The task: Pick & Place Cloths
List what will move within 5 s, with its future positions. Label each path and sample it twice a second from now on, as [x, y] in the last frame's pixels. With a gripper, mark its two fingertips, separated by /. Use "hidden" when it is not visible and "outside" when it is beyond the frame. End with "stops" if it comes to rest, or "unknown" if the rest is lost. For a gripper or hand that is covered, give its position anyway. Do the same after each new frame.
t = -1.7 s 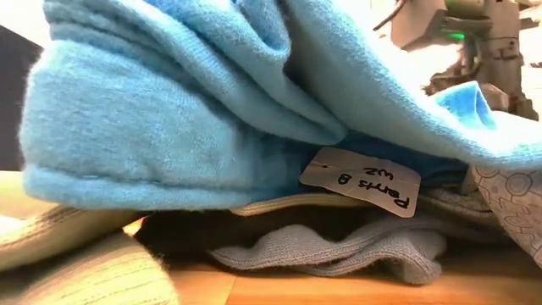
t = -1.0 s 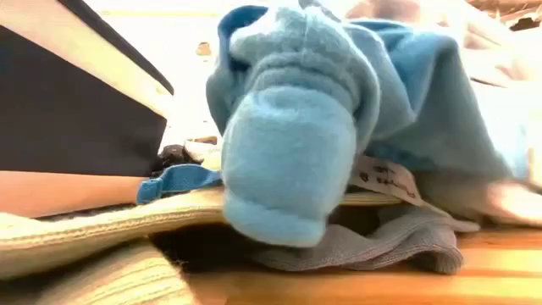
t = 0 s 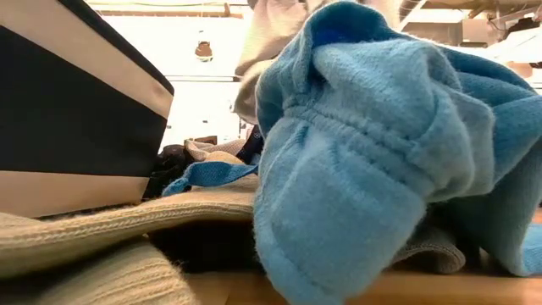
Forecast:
light grey patterned garment: [318, 59] [339, 49] [334, 50] [348, 48] [350, 49] [341, 54] [324, 45] [216, 49] [169, 59] [142, 68] [119, 72]

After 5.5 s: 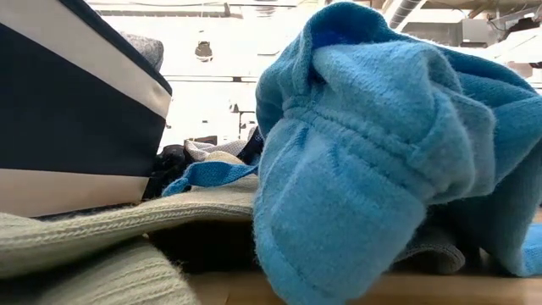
light grey patterned garment: [112, 78] [108, 82] [106, 84] [105, 84] [104, 86] [103, 88] [102, 89] [102, 90] hidden hidden hidden
robot's left gripper: outside outside outside outside outside outside [120, 42]/[122, 38] [62, 126]/[62, 125] outside outside outside

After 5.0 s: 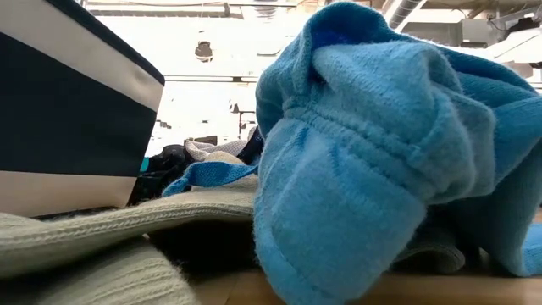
navy and white striped basket: [61, 114] [61, 114] [81, 108] [90, 105] [91, 105] [92, 104] [83, 105] [66, 108] stops
cream ribbed sweater: [114, 244] [114, 244] [134, 248] [142, 249] [142, 249] [144, 248] stops
robot's left gripper: outside [4, 20]/[3, 20] outside outside [8, 57]/[8, 56] outside outside outside outside outside outside
robot's right gripper: outside outside outside outside outside outside outside outside outside [337, 55]/[337, 62] [298, 88]/[306, 105]

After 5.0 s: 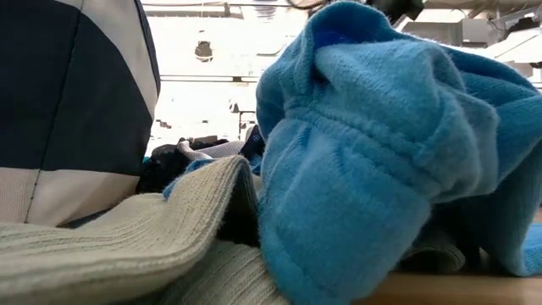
dark polka-dot garment: [216, 164] [216, 164] [229, 142] [247, 108] [247, 84] [252, 79] [293, 73] [280, 65] [265, 57] [241, 42] [143, 15]
robot's right gripper: [298, 88]/[306, 105] [282, 183]/[295, 183] [297, 179]/[298, 179] [285, 17]/[286, 19] outside outside outside outside outside outside outside

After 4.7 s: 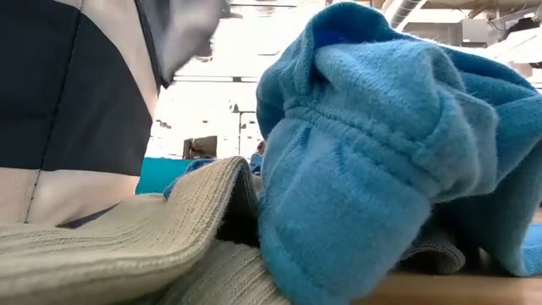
dark polka-dot garment: [165, 17] [128, 14] hidden hidden hidden hidden hidden hidden hidden hidden hidden
robot's right gripper: outside outside outside outside outside outside outside outside [308, 41]/[313, 54] [264, 128]/[275, 134] [256, 192]/[267, 189]

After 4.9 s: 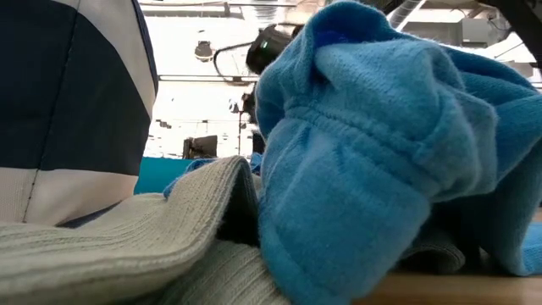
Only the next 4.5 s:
robot's left gripper: outside outside outside outside outside outside outside outside [258, 10]/outside [311, 49]/outside
robot's right gripper: [251, 178]/[263, 177] [270, 174]/[271, 174] [321, 49]/[322, 49] [406, 64]/[406, 64] [420, 108]/[420, 108] [418, 177]/[418, 177] [408, 180]/[413, 179] [383, 120]/[397, 123] [383, 46]/[394, 58] [386, 32]/[395, 47]

